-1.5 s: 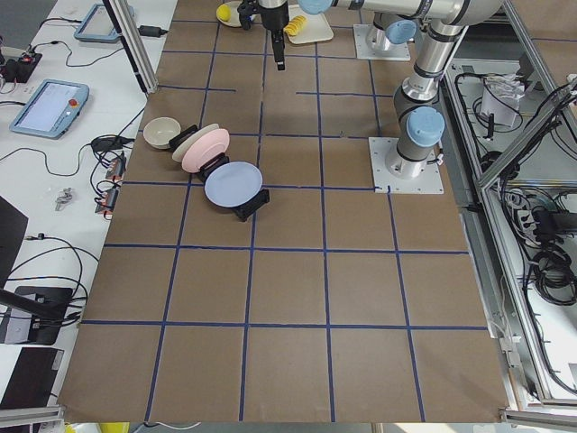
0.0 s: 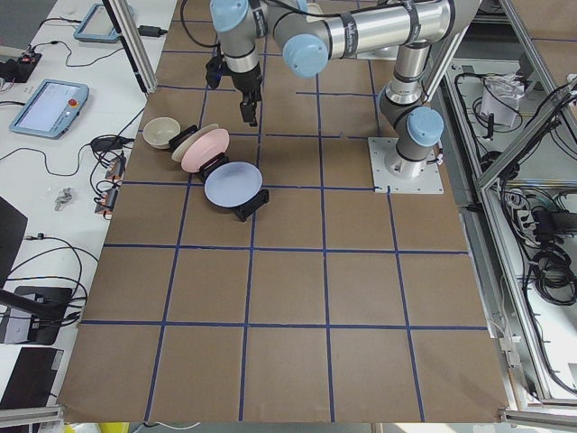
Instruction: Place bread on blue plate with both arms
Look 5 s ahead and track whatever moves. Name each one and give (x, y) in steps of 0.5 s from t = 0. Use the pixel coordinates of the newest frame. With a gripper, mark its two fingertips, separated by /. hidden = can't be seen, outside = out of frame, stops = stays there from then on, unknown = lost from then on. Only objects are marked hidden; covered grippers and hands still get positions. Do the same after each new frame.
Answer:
blue plate: (234, 184) (234, 184) (234, 184) (234, 184) hidden hidden hidden (277, 119) (274, 99) (270, 76) (269, 78)
yellow ridged bread: hidden hidden (295, 25) (295, 25) (298, 17) (302, 9) (305, 3) hidden hidden (307, 0) (303, 5)
robot's left gripper: (254, 127)/(259, 104) (233, 183)/(239, 156) (219, 210)/(225, 185) (225, 213)/(228, 191) (229, 202)/(229, 198) (228, 198)/(229, 195) (238, 181)/(238, 178) (264, 141)/(265, 138) (272, 109)/(273, 106) (270, 88)/(270, 86) (267, 88)/(267, 86)
robot's right gripper: (304, 2)/outside (303, 13)/(293, 4) (304, 24)/(294, 16) (301, 28)/(290, 20) (298, 31)/(290, 25) (301, 17)/(299, 14) outside outside outside (308, 1)/outside (297, 13)/(296, 11)

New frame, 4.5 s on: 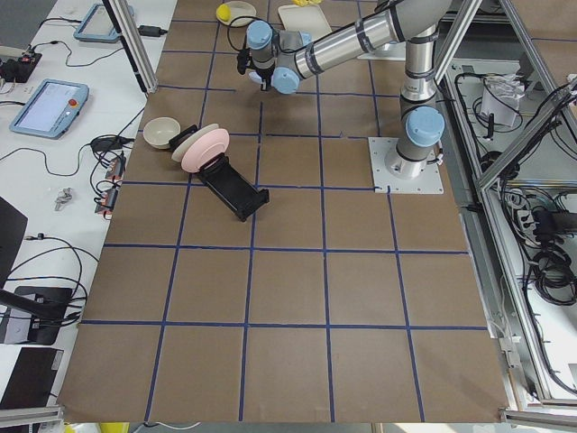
yellow ridged bread: (307, 0) (302, 6) (279, 26) (268, 53) (266, 67) stops
robot's left gripper: (269, 87)/(270, 85) (267, 88)/(267, 86) (264, 97)/(265, 83) (273, 96)/(273, 77) (277, 75)/(278, 58) (275, 74)/(275, 56) (270, 72)/(269, 54) (270, 70)/(269, 52) (267, 69)/(266, 51) (272, 67)/(271, 50) (274, 66)/(273, 48)
robot's right gripper: (308, 1)/outside (296, 14)/(295, 13) (276, 35)/(276, 34) (267, 62)/(266, 61) (268, 75)/(266, 68) (269, 71)/(264, 59) (272, 39)/(268, 26) outside outside outside outside

